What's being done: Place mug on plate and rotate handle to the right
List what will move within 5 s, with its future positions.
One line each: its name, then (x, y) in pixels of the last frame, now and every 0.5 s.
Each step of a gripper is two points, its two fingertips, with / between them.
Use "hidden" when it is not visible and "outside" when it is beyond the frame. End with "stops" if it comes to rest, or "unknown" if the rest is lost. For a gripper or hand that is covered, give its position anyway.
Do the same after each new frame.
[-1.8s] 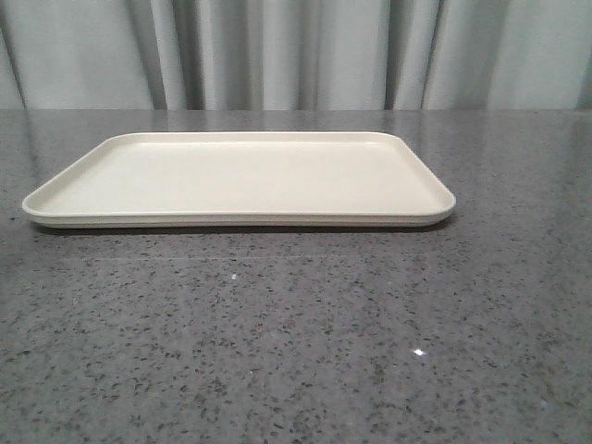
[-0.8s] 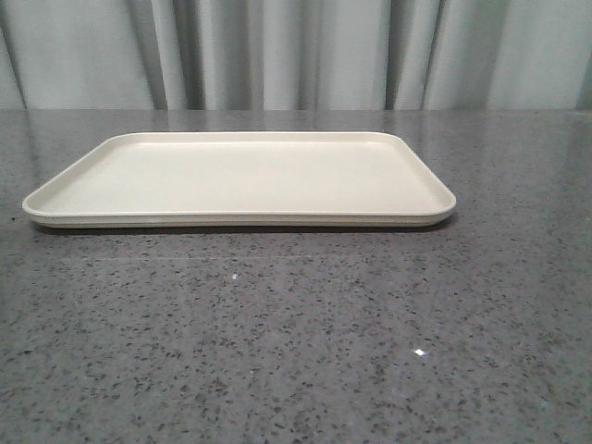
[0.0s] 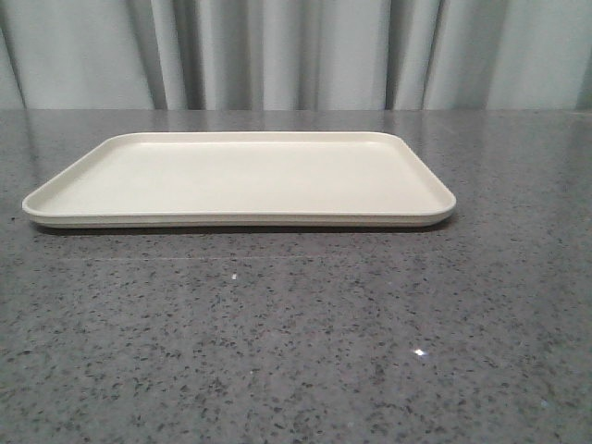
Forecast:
white smiley mug with black handle: hidden hidden hidden hidden hidden hidden hidden (236, 75) (244, 111) (247, 130) (249, 138)
left gripper: outside outside outside outside outside outside outside (205, 43)/(187, 39) (215, 82)/(197, 77) (218, 102)/(200, 97) (222, 105)/(195, 99)

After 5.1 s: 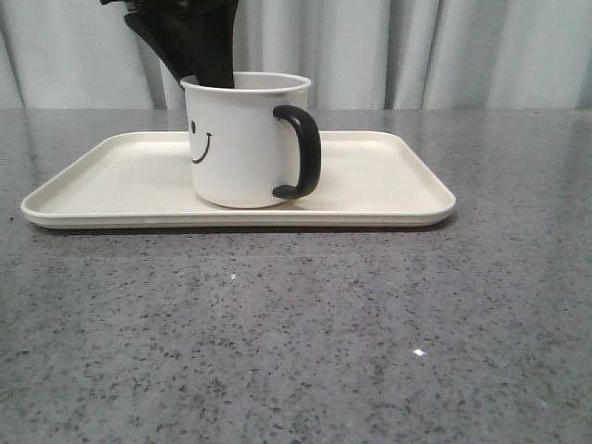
white smiley mug with black handle: (250, 140) (250, 140) (250, 140) (250, 140) (250, 140) (250, 140) (250, 140) (250, 140) (250, 140) (251, 139) (253, 116)
left gripper: (224, 105)/(194, 99) (237, 44)/(205, 43) outside outside outside outside outside outside outside outside outside
right gripper: outside outside outside outside outside outside outside outside (288, 30)/(330, 30) (279, 76)/(320, 74) (277, 105)/(318, 104)

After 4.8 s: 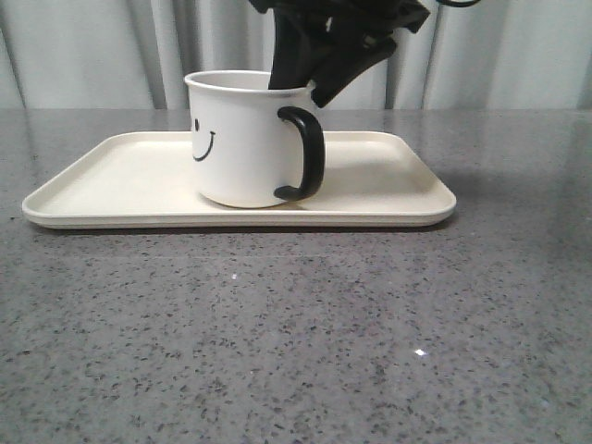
white smiley mug with black handle: (253, 139) (252, 78) (251, 18) (283, 17) (272, 57) (262, 97) (257, 121) (254, 132) (254, 133) (254, 133) (249, 132)
right gripper: (277, 105)/(318, 104) outside outside outside (265, 56)/(276, 54) (261, 72)/(272, 68) (254, 97)/(266, 92) (252, 109)/(264, 104) (253, 111)/(265, 105) (253, 111)/(265, 105) (246, 109)/(258, 104)

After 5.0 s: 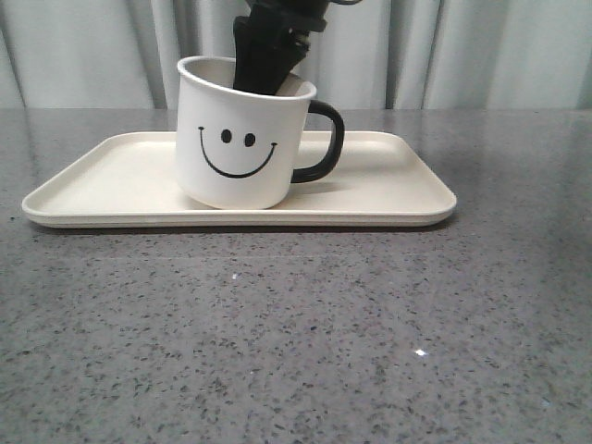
white smiley mug with black handle: (249, 132) (238, 113) (240, 114) (242, 115) (245, 122) (249, 131) (245, 135) (242, 138) (239, 142) stops
right gripper: (246, 109)/(258, 104) (238, 89)/(250, 84) (240, 90)/(252, 85) (242, 91)/(254, 86) (245, 100)/(257, 94) (248, 109)/(260, 104) (243, 99)/(257, 93) (238, 89)/(254, 81) (233, 80)/(252, 70) outside outside

